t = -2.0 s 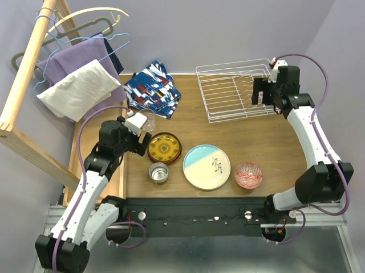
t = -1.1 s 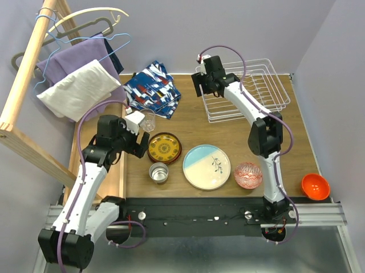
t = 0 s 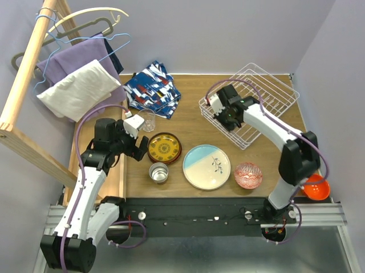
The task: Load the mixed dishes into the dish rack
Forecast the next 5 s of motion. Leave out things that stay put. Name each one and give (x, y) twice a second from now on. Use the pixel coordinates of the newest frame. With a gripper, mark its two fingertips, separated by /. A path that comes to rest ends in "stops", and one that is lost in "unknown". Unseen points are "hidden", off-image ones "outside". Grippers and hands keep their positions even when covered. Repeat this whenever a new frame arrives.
white wire dish rack: (249, 106) (244, 109) (234, 102) (236, 103) (237, 103) (237, 103) (237, 103) (237, 103) (241, 107) (245, 110) (248, 112)
robot's left gripper: (133, 137)/(148, 148) (136, 138)/(150, 149) (136, 138)/(150, 149) (137, 132)/(152, 144) (145, 120)/(157, 134) (149, 108)/(157, 116) (149, 117)/(157, 123) (149, 118)/(156, 125) (148, 121)/(155, 127) (147, 122)/(155, 129) (150, 121)/(155, 125)
robot's right gripper: (228, 129)/(228, 129) (241, 140)/(241, 140) (245, 132)/(245, 132) (247, 132)/(247, 120) (239, 119)/(250, 106) (229, 115)/(243, 106) (226, 127)/(235, 116) (234, 138)/(237, 128) (242, 134)/(242, 134) (249, 142)/(249, 142) (249, 133)/(254, 122)

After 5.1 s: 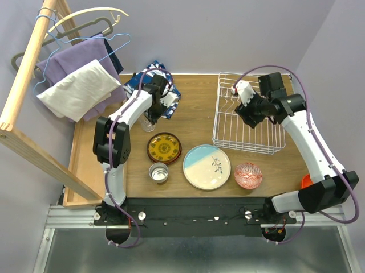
clear drinking glass: (147, 120) (152, 109) (170, 88) (197, 84) (204, 88) (206, 90) (208, 86) (214, 74) (225, 74) (231, 70) (232, 76)
robot's left gripper: (152, 123)/(153, 124) (158, 113)/(158, 113) (173, 97)/(173, 97) (199, 96)/(199, 96) (204, 100)/(204, 100) (206, 101)/(206, 101) (207, 99)/(207, 105) (188, 106)/(193, 120) (181, 117)/(188, 133) (180, 119)/(187, 135) (180, 121)/(187, 136)
robot's right gripper: (245, 122)/(253, 111) (220, 94)/(236, 89) (213, 72)/(219, 84) (212, 78)/(213, 93) (210, 79)/(210, 94) (208, 80)/(208, 94) (205, 79)/(206, 90) (211, 73)/(217, 75) (220, 70)/(231, 69) (225, 71)/(236, 68) (225, 78)/(237, 74)

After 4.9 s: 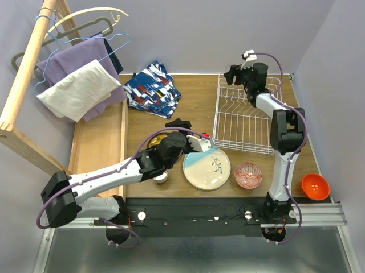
clear drinking glass: (232, 75) (232, 78) (232, 80) (234, 83) stops
robot's left gripper: (180, 120)/(187, 136) (180, 123)/(187, 139) (180, 124)/(187, 140) (176, 128)/(184, 143) (176, 129)/(183, 145) (174, 130)/(182, 146) (172, 130)/(180, 145) (163, 126)/(173, 141) (161, 126)/(167, 138) (159, 170)/(159, 181) (160, 177)/(160, 184)
robot's right gripper: (225, 74)/(237, 71) (226, 78)/(238, 75) (227, 79)/(239, 75) (229, 82)/(241, 80) (229, 81)/(244, 79) (230, 82)/(246, 80) (232, 71)/(248, 69) (231, 81)/(247, 78) (239, 77)/(257, 73) (244, 88)/(263, 84) (244, 95)/(264, 90)

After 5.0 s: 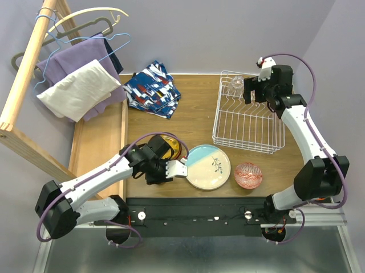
metal cup with cream and brown exterior: (159, 173) hidden (160, 164) (164, 116) (181, 112) (189, 113) (188, 115) (192, 116) (192, 113) (193, 113) (195, 114)
robot's left gripper: (160, 177)/(160, 184) (160, 181)/(160, 181) (161, 169)/(161, 169) (166, 126)/(166, 126) (182, 122)/(182, 122) (187, 125)/(187, 125) (187, 127)/(187, 127) (189, 126)/(189, 126) (189, 123)/(189, 123) (191, 125)/(191, 125) (194, 124)/(194, 124)
robot's right gripper: (244, 95)/(264, 90) (244, 98)/(263, 94) (234, 82)/(251, 84) (222, 90)/(227, 101) (215, 82)/(217, 95) (195, 93)/(198, 106) (193, 97)/(195, 110) (194, 98)/(197, 111) (195, 102)/(198, 115) stops

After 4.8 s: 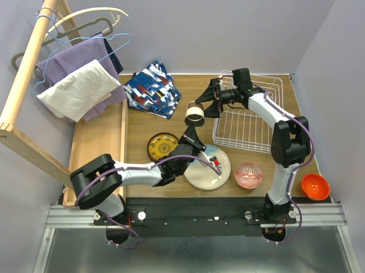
metal cup with cream and brown exterior: (194, 114) (196, 114) (195, 99) (216, 78) (242, 73) (256, 73) (257, 80) (259, 83) (258, 87) (258, 90) (259, 91)
robot's left gripper: (193, 125)/(193, 125) (195, 125)/(195, 125) (193, 123)/(190, 132) (177, 127)/(179, 140) (172, 128)/(176, 142) (172, 127)/(177, 141) (173, 129)/(177, 143) (172, 129)/(176, 143) (171, 129)/(176, 143) (171, 128)/(176, 142) (164, 120)/(171, 134)
robot's right gripper: (195, 103)/(199, 116) (195, 104)/(198, 116) (193, 91)/(195, 100) (210, 70)/(216, 72) (243, 68)/(254, 65) (254, 69)/(267, 67) (253, 77)/(266, 75) (255, 80)/(267, 78) (254, 82)/(266, 80) (252, 88)/(267, 86) (259, 70)/(277, 66)

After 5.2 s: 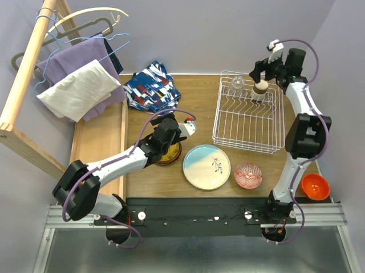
clear drinking glass: (236, 85) (236, 85) (234, 86) (234, 85) (235, 77) (235, 76) (232, 91) (230, 106) (230, 114) (230, 121) (230, 121)
robot's left gripper: (161, 118)/(169, 132) (157, 119)/(166, 133) (159, 120)/(167, 134) (159, 120)/(168, 134) (160, 121)/(169, 134) (161, 121)/(171, 135) (162, 124)/(171, 138) (159, 128)/(169, 142) (159, 130)/(169, 144) (157, 131)/(167, 146) (165, 127)/(172, 143)
robot's right gripper: (249, 75)/(263, 67) (234, 91)/(243, 79) (228, 91)/(238, 79) (229, 87)/(239, 78) (230, 81)/(239, 74) (235, 68)/(245, 60) (231, 91)/(240, 84) (226, 112)/(233, 105) (227, 120)/(234, 112) (228, 114)/(239, 103) (235, 103)/(251, 93)

